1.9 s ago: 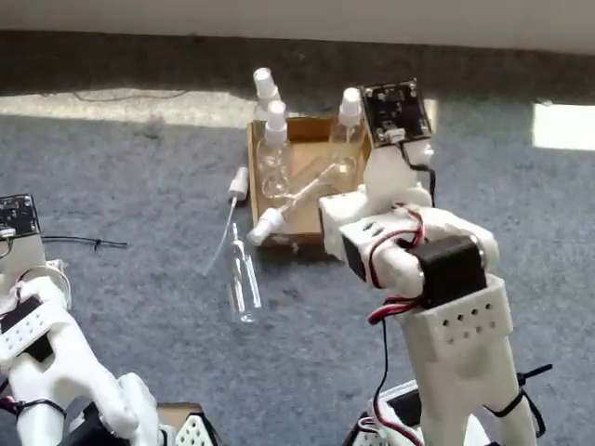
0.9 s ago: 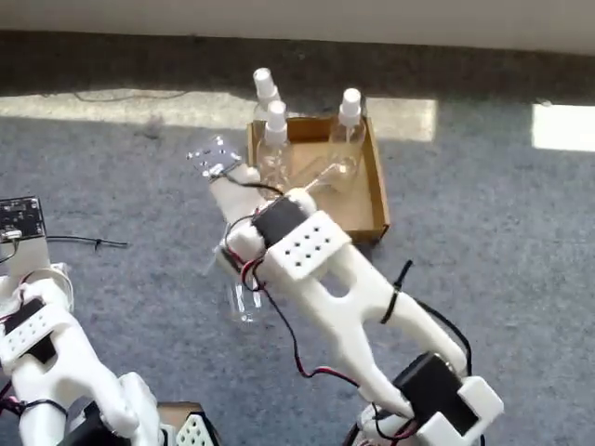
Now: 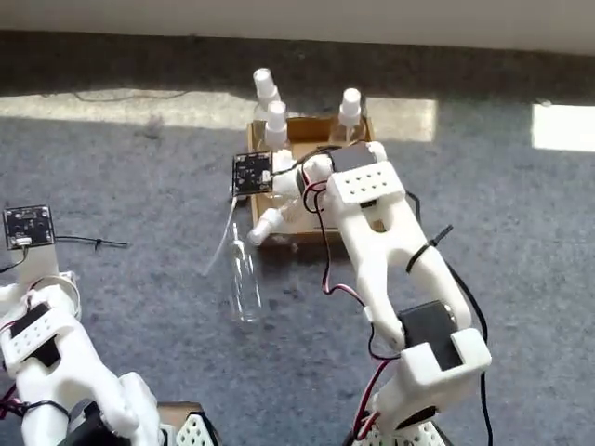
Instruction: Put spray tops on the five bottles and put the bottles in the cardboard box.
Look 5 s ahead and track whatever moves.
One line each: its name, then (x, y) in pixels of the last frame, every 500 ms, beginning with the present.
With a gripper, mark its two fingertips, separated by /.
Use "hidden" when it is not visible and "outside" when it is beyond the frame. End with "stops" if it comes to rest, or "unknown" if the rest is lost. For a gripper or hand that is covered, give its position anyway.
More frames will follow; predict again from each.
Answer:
clear bottle with white spray top: (297, 201) (297, 201) (297, 201) (297, 201) (297, 201) (294, 201) (292, 201) (284, 198) (279, 195) stops
right gripper: (301, 209)/(301, 183) (300, 213)/(300, 184) (301, 213)/(304, 174) (300, 214)/(304, 170) (298, 214)/(300, 173) (296, 212)/(295, 179) (296, 212)/(295, 181) (292, 209)/(290, 178) stops

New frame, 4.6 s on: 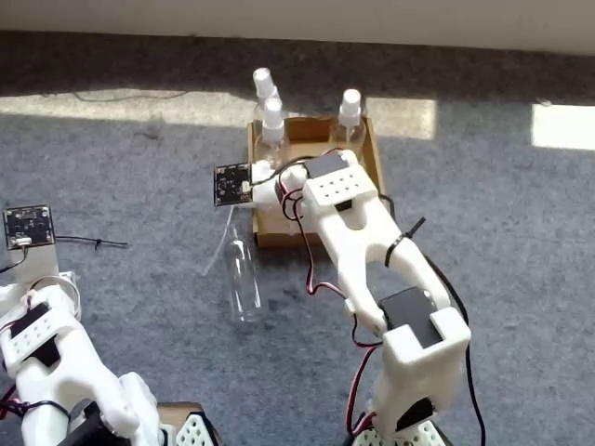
clear bottle with white spray top: (277, 194) (276, 192) (274, 189) (273, 188) hidden hidden hidden hidden (259, 176) (266, 177) (270, 180)
right gripper: (289, 210)/(286, 178) (288, 208)/(286, 176) (288, 206)/(286, 174) (286, 203)/(285, 171) (283, 198)/(282, 166) (280, 196)/(281, 164) (271, 207)/(277, 173) (261, 211)/(276, 179) (250, 207)/(280, 179) (251, 205)/(288, 180) (255, 207)/(291, 183)

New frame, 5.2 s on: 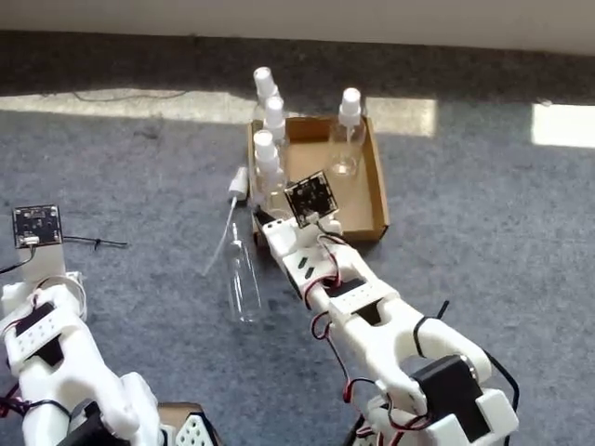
clear bottle with white spray top: (270, 181) (272, 181) (273, 180) (272, 179) (271, 178) (271, 179) (274, 181) (279, 188) (282, 198) stops
right gripper: (255, 208)/(290, 184) (257, 207)/(292, 184) (259, 205)/(293, 184) (258, 205)/(292, 181) (257, 204)/(291, 178) (256, 205)/(291, 178) (257, 206)/(295, 180) (258, 206)/(305, 177) (257, 202)/(313, 173) (254, 201)/(302, 175) (239, 234)/(283, 209)

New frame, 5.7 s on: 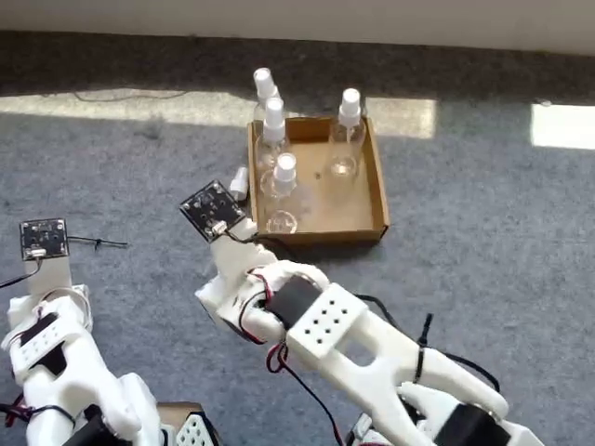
clear uncapped bottle: hidden hidden hidden (302, 299) (363, 289) (423, 279) (460, 269) (461, 271) (459, 281) (462, 282) (466, 273)
white spray top with tube: (229, 212) (229, 212) (227, 213) (227, 213) (227, 213) (227, 213) (227, 213) (219, 226) (182, 280) stops
left gripper: (56, 329)/(67, 328) (35, 336)/(46, 334) (39, 334)/(50, 333) (59, 327)/(71, 326) (115, 291)/(132, 293) (171, 254)/(193, 260) (206, 232)/(225, 239) (201, 238)/(209, 242) (164, 294)/(171, 298) (160, 265)/(192, 279) (176, 248)/(205, 261)
right gripper: (219, 282)/(257, 257) (229, 299)/(262, 280) (237, 303)/(263, 288) (293, 317)/(322, 299) (351, 302)/(381, 292) (410, 288)/(440, 286) (447, 276)/(477, 280) (447, 278)/(477, 282) (444, 285)/(474, 290) (446, 289)/(475, 291) (450, 276)/(480, 279)

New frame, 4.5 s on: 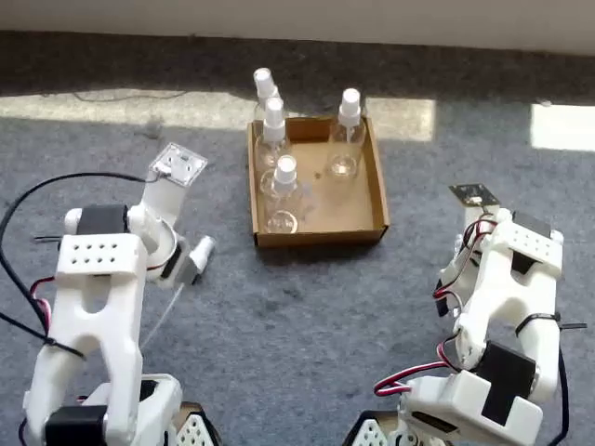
clear uncapped bottle: (462, 282) (466, 273) (471, 271) (477, 271) (502, 266) (522, 262) (522, 267) (522, 269) (525, 265) (531, 251) (528, 212)
white spray top with tube: (183, 282) (184, 278) (178, 270) (173, 262) (173, 262) (173, 262) (173, 262) (173, 262) (173, 262) (173, 250) (157, 181)
left gripper: (160, 265)/(192, 279) (176, 248)/(205, 261) (186, 240)/(202, 247) (178, 232)/(192, 239) (178, 232)/(192, 239) (178, 232)/(192, 239) (178, 232)/(192, 239) (178, 232)/(192, 239) (178, 232)/(192, 239) (177, 220)/(192, 226) (152, 145)/(172, 150)
right gripper: (446, 289)/(475, 291) (450, 276)/(480, 279) (456, 272)/(485, 275) (461, 273)/(491, 276) (485, 266)/(515, 272) (504, 262)/(533, 270) (502, 265)/(532, 274) (501, 268)/(531, 276) (507, 261)/(535, 272) (511, 247)/(541, 258) (513, 179)/(547, 190)

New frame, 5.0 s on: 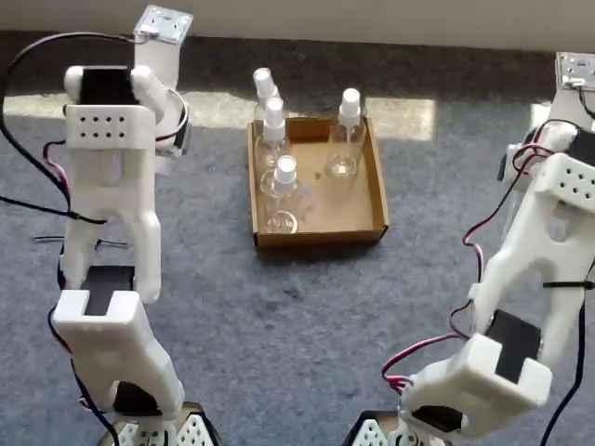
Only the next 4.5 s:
clear uncapped bottle: (528, 212) hidden hidden hidden (361, 240) hidden (296, 359) (299, 357) (299, 357) hidden
white spray top with tube: (157, 181) (142, 160) (220, 137) (298, 114) (355, 112) (359, 127) (260, 151) (135, 193) hidden hidden
left gripper: (152, 145)/(172, 150) (136, 94)/(165, 98) (215, 75)/(247, 82) (294, 56)/(330, 66) (355, 57)/(392, 70) (363, 74)/(397, 88) (261, 100)/(292, 111) (131, 175)/(156, 181) (113, 257)/(134, 259) (113, 278)/(132, 280)
right gripper: (513, 179)/(547, 190) (425, 162)/(462, 167) (394, 179)/(430, 180) (364, 197)/(398, 193) (344, 212)/(368, 206) (348, 219)/(360, 214) (358, 233)/(369, 231) (338, 278)/(351, 272) (299, 330)/(314, 318) (298, 359)/(317, 343)

